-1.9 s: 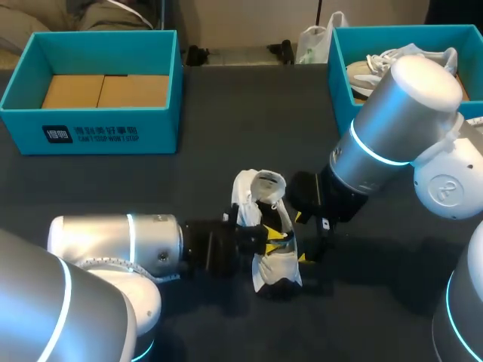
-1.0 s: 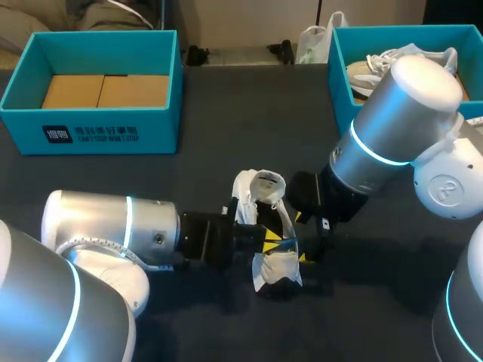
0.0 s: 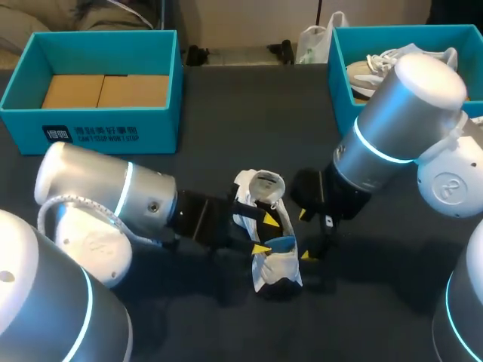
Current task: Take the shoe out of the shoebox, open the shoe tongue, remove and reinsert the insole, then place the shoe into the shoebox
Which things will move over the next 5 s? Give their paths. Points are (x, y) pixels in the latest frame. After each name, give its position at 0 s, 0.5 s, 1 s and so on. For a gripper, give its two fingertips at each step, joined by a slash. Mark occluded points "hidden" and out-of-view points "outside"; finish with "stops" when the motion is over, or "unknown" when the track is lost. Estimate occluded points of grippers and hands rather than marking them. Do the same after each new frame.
robot's left gripper: (276, 228)/(270, 247) (264, 219)/(255, 236) (257, 199)/(244, 212) (244, 196)/(227, 205) (234, 194)/(233, 194) (246, 200)/(245, 200) (256, 208)/(255, 208) (273, 236)/(272, 236) (274, 258)/(273, 258) (278, 255)/(277, 255) (279, 264)/(278, 264)
robot's right gripper: (306, 259)/(304, 224) (347, 253)/(339, 219) (365, 251)/(355, 216) (391, 243)/(384, 209) (400, 246)/(393, 210) stops

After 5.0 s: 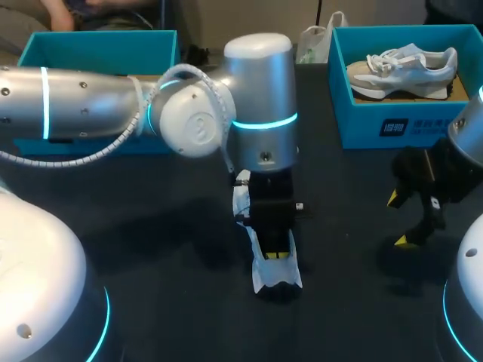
robot's left gripper: (279, 264)/(278, 264) (282, 274)/(281, 274) (276, 255)/(275, 255) (271, 251)/(270, 251) (276, 246)/(276, 246) (270, 263)/(269, 263) (267, 254)/(266, 254) (281, 258)/(280, 258) (282, 272)/(281, 272) (278, 254)/(277, 255) (275, 251)/(274, 251)

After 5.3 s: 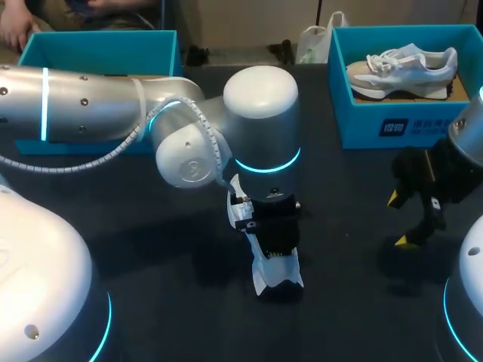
robot's left gripper: (277, 249)/(276, 249) (281, 236)/(267, 240) (291, 230)/(252, 241) (290, 222)/(249, 233) (284, 217)/(244, 228) (282, 200)/(244, 211) (278, 180)/(239, 191) (263, 160)/(245, 164) (271, 184)/(256, 187) (277, 210)/(261, 213) (274, 220)/(259, 224)

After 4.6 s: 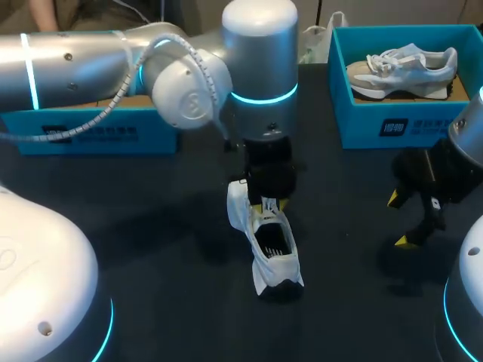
robot's left gripper: (277, 207)/(261, 211) (277, 217)/(262, 221) (272, 190)/(246, 203) (279, 185)/(241, 207) (272, 178)/(250, 207) (279, 210)/(278, 246) (267, 226)/(282, 266) (272, 242)/(289, 282) (275, 252)/(291, 290) (279, 264)/(293, 299) (281, 272)/(291, 299)

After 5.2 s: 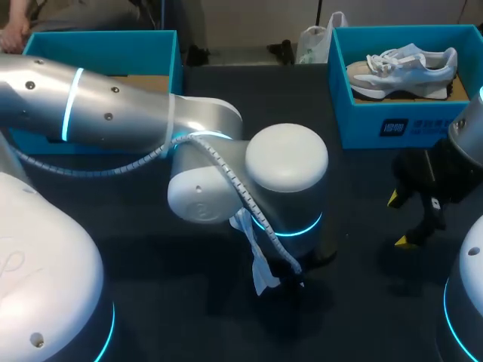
white sneaker with black logo: (265, 235) (260, 231) (258, 205) (241, 158) (218, 124) (205, 108) (185, 80) (162, 43) (145, 11) (130, 0) (113, 0)
robot's left gripper: (281, 275)/(290, 297) (282, 282)/(285, 289) (283, 264)/(285, 271) (259, 210)/(261, 217) (234, 174)/(236, 180) (229, 166)/(230, 173) (189, 111)/(189, 117) (171, 85)/(171, 90) (146, 33)/(146, 38) outside/(122, 4) outside/(104, 2)

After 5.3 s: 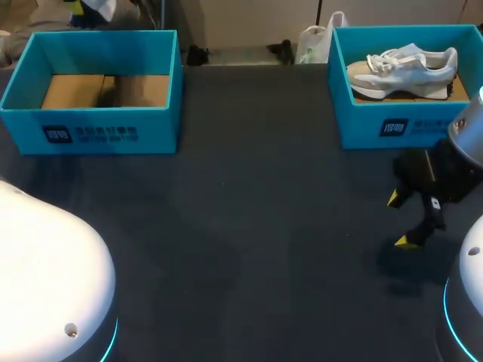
white sneaker with black logo: (98, 0) (100, 0) (100, 0) (97, 7) (97, 18) (97, 28) (97, 39) (95, 51) (93, 64) (92, 79) (91, 94)
robot's left gripper: (81, 10)/(79, 13) (74, 10)/(69, 13) (55, 12)/(48, 14) (44, 15)/(37, 16) (37, 17)/(30, 17) (39, 38)/(32, 38) (41, 45)/(34, 45) (37, 59)/(31, 59) (36, 63)/(30, 63) (30, 83)/(24, 82) (32, 97)/(25, 96)

